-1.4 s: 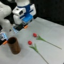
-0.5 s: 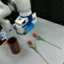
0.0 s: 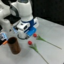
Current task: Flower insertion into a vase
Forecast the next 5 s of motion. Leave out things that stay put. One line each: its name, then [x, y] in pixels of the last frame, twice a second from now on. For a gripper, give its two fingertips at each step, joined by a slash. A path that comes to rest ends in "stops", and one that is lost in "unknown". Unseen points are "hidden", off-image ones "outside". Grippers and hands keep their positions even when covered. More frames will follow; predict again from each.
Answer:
gripper: [28, 38]/[34, 33] [30, 44]/[36, 38] [30, 46]/[36, 40] [32, 49]/[38, 43] [35, 53]/[41, 47] [36, 55]/[42, 49] [36, 55]/[41, 50] [36, 56]/[42, 50] [37, 57]/[42, 51] [38, 56]/[42, 51] [39, 55]/[41, 53]

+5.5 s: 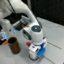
red tulip: [39, 52] [38, 48] [38, 45] [36, 39] [34, 34] [33, 33] stops
gripper: [40, 54]/[40, 53] [39, 50]/[39, 50] [39, 46]/[39, 46] [37, 41]/[38, 40] [34, 34]/[34, 34] [33, 34]/[33, 34] stops

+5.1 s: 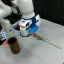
red tulip: [33, 33] [33, 33] [33, 33] [33, 33] [33, 33] [33, 33] [33, 33] [33, 33] [33, 32] [32, 32] [27, 32]
gripper: [33, 34]/[33, 34] [33, 34]/[33, 34] [33, 34]/[33, 34] [33, 34]/[33, 34] [33, 34]/[33, 34] [33, 34]/[33, 34] [33, 34]/[33, 34] [33, 34]/[33, 34] [33, 34]/[33, 33] [33, 34]/[33, 33] [28, 33]/[28, 33]

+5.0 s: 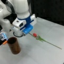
red tulip: [27, 32] [18, 30] [9, 28] [5, 28] [2, 28] [1, 28] [2, 28] [2, 28] [2, 28] [3, 30] [5, 33]
gripper: [28, 33]/[28, 33] [19, 32]/[19, 32] [10, 29]/[10, 29] [4, 30]/[4, 30] [2, 29]/[2, 29] [0, 28]/[1, 28] [0, 28]/[1, 28] [0, 27]/[0, 27] outside [1, 28]/[1, 28] [4, 33]/[4, 32]

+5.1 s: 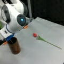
red tulip: [5, 33] [7, 35] [7, 36] [7, 36] stops
gripper: [5, 34]/[5, 33] [7, 37]/[7, 37] [7, 38]/[11, 35] [7, 40]/[15, 35] [13, 41]/[21, 35] [22, 36]/[29, 30] [33, 30]/[38, 25] [41, 28]/[46, 23] [44, 32]/[48, 27] [43, 38]/[47, 33] [44, 41]/[48, 36]

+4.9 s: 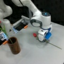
red tulip: [46, 41] [46, 41] [46, 41] [46, 41] [48, 40] [48, 39] [48, 38] [46, 33] [43, 26] [39, 24] [32, 23]
gripper: [44, 40]/[48, 36] [44, 42]/[49, 37] [44, 42]/[49, 38] [45, 42]/[48, 38] [47, 40]/[47, 39] [47, 40]/[47, 39] [47, 38]/[47, 38] [46, 35]/[46, 34] [41, 25]/[42, 25] [38, 25]/[38, 25] [31, 23]/[31, 23]

